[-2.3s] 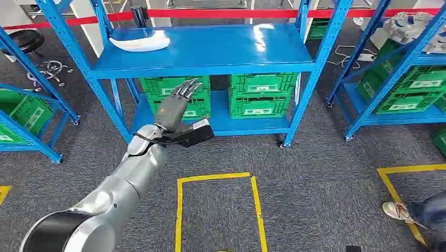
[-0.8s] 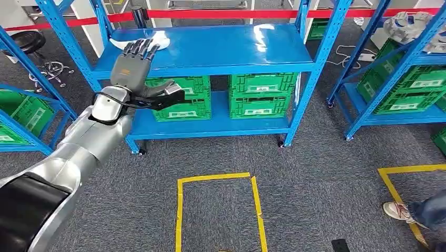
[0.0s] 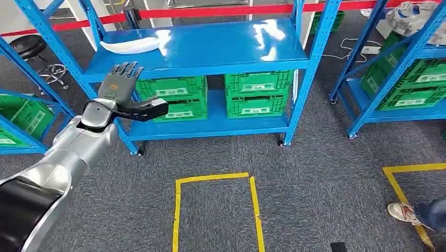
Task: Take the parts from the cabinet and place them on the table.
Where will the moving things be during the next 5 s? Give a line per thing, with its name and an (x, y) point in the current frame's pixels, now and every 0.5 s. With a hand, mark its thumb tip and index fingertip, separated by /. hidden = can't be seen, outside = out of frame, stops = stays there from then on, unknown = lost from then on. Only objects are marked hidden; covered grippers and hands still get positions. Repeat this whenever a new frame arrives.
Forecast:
white curved plastic part: (132, 46) (134, 48) (135, 51) (131, 53) (130, 58) (128, 66) (127, 73) (127, 80) (123, 88) (120, 97) (114, 109)
left robot hand: (155, 99)/(143, 68) (159, 95)/(147, 63) (161, 92)/(149, 59) (156, 92)/(141, 62) (148, 90)/(132, 60) (141, 90)/(124, 61) (144, 90)/(127, 60) (147, 91)/(130, 59) (153, 91)/(137, 60) (149, 92)/(134, 62) (140, 101)/(122, 75)

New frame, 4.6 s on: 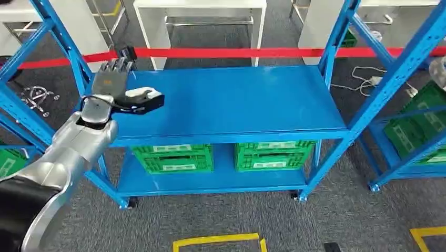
white curved plastic part: (119, 99) (113, 111) (115, 121) (113, 127) (111, 129) (115, 128) (117, 125) (118, 121) (119, 117) stops
left robot hand: (148, 92)/(132, 63) (138, 104)/(120, 79) (124, 117)/(109, 95) (119, 127)/(108, 105) (120, 126)/(110, 101) (121, 124)/(111, 94) (121, 123)/(111, 93) (117, 119)/(108, 88) (114, 116)/(105, 82) (120, 124)/(115, 91) (129, 136)/(129, 103)

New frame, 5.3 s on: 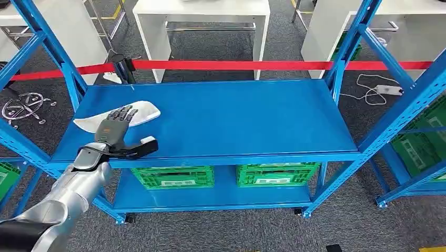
white curved plastic part: (118, 117) (118, 117) (118, 117) (118, 117) (118, 115) (118, 116) (116, 116) (113, 117) (94, 130) (97, 132) (100, 132)
left robot hand: (134, 143)/(137, 110) (135, 140)/(138, 116) (136, 138)/(138, 121) (137, 135)/(138, 124) (138, 132)/(141, 111) (143, 139)/(146, 100) (144, 138)/(143, 104) (145, 137)/(139, 108) (151, 134)/(139, 109) (140, 138)/(135, 112) (135, 137)/(134, 110)

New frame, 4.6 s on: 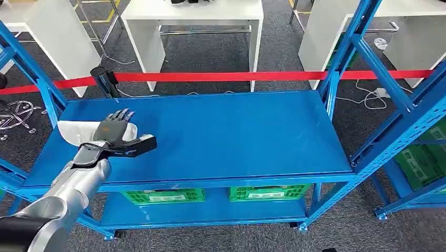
white curved plastic part: (98, 132) (100, 132) (102, 132) (103, 131) (101, 132) (101, 133) (101, 132) (101, 132) (101, 131) (101, 130) (108, 119)
left robot hand: (138, 139)/(134, 112) (134, 136)/(134, 110) (130, 134)/(134, 107) (127, 135)/(136, 108) (124, 148)/(141, 120) (126, 162)/(146, 129) (127, 155)/(137, 120) (125, 146)/(125, 115) (121, 143)/(120, 128) (119, 142)/(120, 134) (127, 133)/(128, 124)

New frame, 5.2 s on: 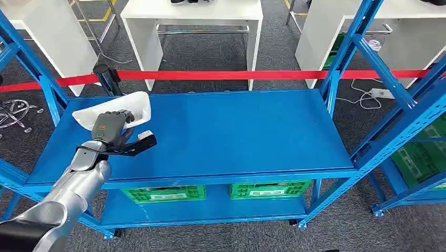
white curved plastic part: (114, 111) (129, 77) (126, 64) (126, 62) (127, 59) (130, 57) (134, 56) (138, 54) (140, 55) (143, 55) (151, 54)
left robot hand: (131, 127)/(132, 118) (144, 100)/(146, 88) (142, 88)/(144, 75) (142, 86)/(143, 73) (143, 83)/(143, 71) (146, 80)/(147, 69) (151, 79)/(151, 68) (153, 77)/(154, 66) (154, 77)/(155, 67) (156, 77)/(156, 66) (160, 76)/(161, 65)

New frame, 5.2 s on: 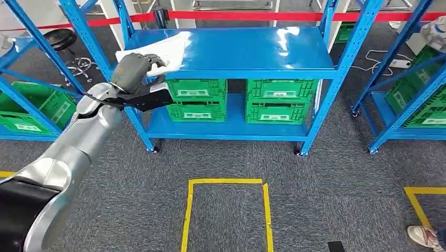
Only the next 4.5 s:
white curved plastic part: (155, 53) (155, 54) (156, 58) (142, 65) (138, 63) (134, 65) (139, 64) (146, 59) (140, 60) (132, 57)
left robot hand: (163, 76)/(164, 65) (163, 76)/(165, 64) (165, 81)/(168, 69) (155, 88)/(156, 77) (153, 86)/(153, 75) (148, 88)/(148, 77) (155, 86)/(154, 75) (161, 82)/(161, 71) (155, 83)/(155, 72) (148, 81)/(148, 69)

